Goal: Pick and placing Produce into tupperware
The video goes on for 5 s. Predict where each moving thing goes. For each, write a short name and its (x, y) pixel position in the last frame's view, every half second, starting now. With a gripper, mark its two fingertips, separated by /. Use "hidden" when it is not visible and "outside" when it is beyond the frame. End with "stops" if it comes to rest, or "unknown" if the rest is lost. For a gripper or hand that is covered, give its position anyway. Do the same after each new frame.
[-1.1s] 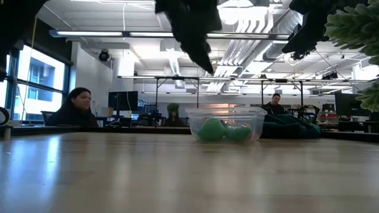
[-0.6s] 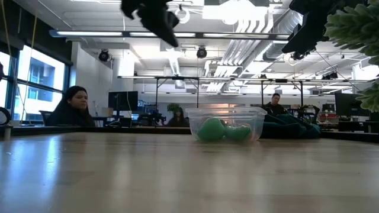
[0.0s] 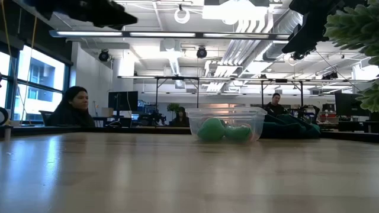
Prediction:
robot's left gripper: (139, 20)/(139, 20) (113, 29)/(113, 29) (108, 35)/(108, 35) (105, 39)/(105, 39) (101, 47)/(101, 47) (104, 59)/(104, 59) stops
robot's right gripper: (285, 51)/(284, 51) (285, 51)/(284, 51) (285, 51)/(284, 51) (285, 50)/(284, 51) (285, 50)/(284, 51) (285, 51)/(284, 51) (285, 50)/(284, 51) (285, 50)/(284, 51) outside outside outside

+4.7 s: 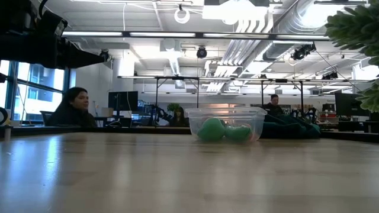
robot's right gripper: outside outside (306, 8)/(306, 8) (299, 32)/(299, 32) (296, 58)/(296, 58) stops

